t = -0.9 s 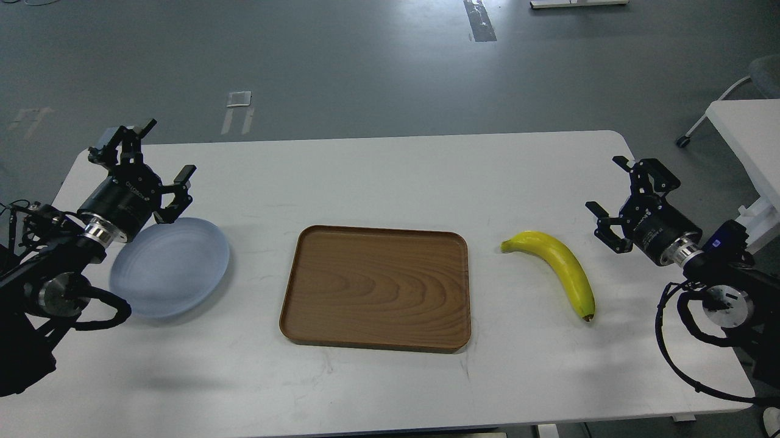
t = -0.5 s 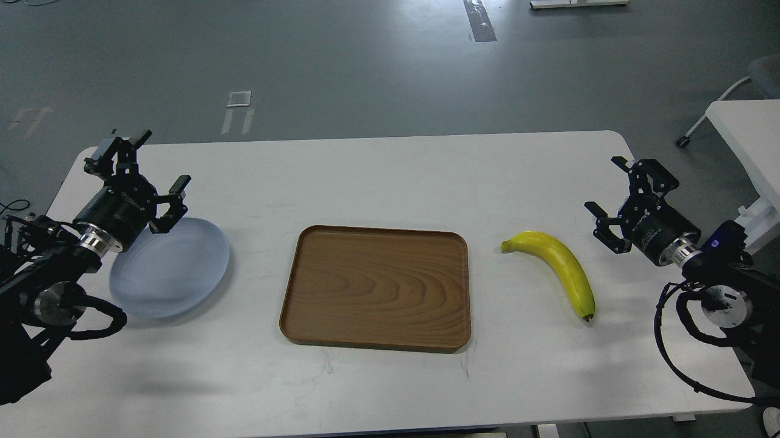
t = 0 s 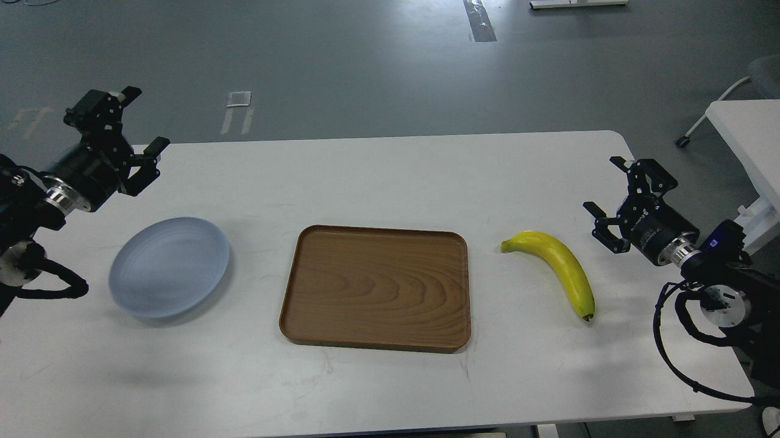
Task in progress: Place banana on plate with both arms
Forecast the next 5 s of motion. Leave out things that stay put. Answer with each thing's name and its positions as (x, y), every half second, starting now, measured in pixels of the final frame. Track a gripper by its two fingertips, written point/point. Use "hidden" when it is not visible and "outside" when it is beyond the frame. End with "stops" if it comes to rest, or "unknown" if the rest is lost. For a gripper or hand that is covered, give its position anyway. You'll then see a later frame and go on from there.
light blue plate: (169, 268) (169, 268) (169, 268) (169, 268) (167, 261) (189, 224) (224, 196) (299, 233) (373, 271) (392, 281) (394, 282)
robot's left gripper: (126, 87)/(160, 133) (190, 145)/(164, 163) (125, 227)/(79, 225) (135, 262)/(97, 265) (118, 266)/(118, 266) (117, 250)/(117, 250) (185, 177)/(185, 177) (316, 205)/(316, 205) (357, 231)/(357, 231) (375, 245)/(352, 233) (358, 165)/(326, 170)
robot's right gripper: (616, 155)/(589, 197) (616, 153)/(589, 196) (613, 157)/(587, 199) (611, 157)/(585, 199) (605, 159)/(579, 201) (605, 159)/(579, 201) (606, 158)/(580, 200) (606, 159)/(580, 201) (610, 159)/(584, 201) (609, 159)/(583, 201) (627, 130)/(606, 175)

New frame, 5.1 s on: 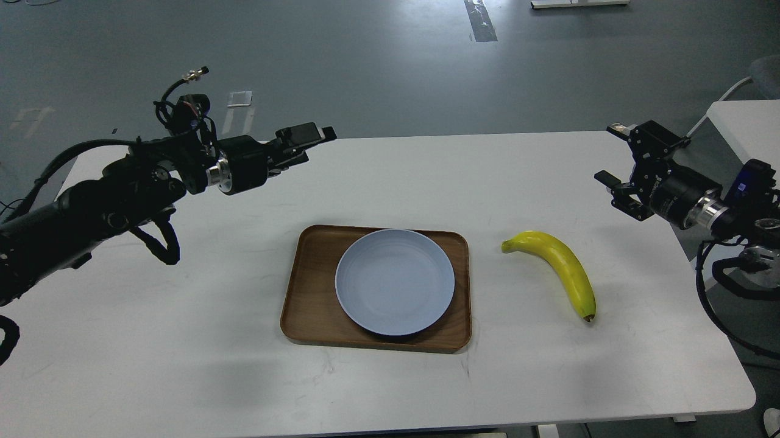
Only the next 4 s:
yellow banana: (557, 266) (557, 266) (557, 266) (558, 264) (555, 240) (482, 220) (414, 250) (400, 267) (398, 272)
robot's left gripper: (342, 136)/(316, 154) (235, 87)/(255, 134) (242, 94)/(261, 141) (238, 92)/(258, 139) (235, 91)/(255, 138) (237, 88)/(257, 135) (239, 88)/(259, 135) (233, 87)/(254, 134) (231, 86)/(252, 133)
robot's right gripper: (618, 124)/(602, 169) (558, 185)/(585, 204) (567, 255)/(604, 247) (561, 267)/(568, 265) (565, 244)/(570, 243) (468, 215)/(473, 214) (420, 258)/(425, 256) (397, 270)/(414, 262) (403, 244)/(437, 237)

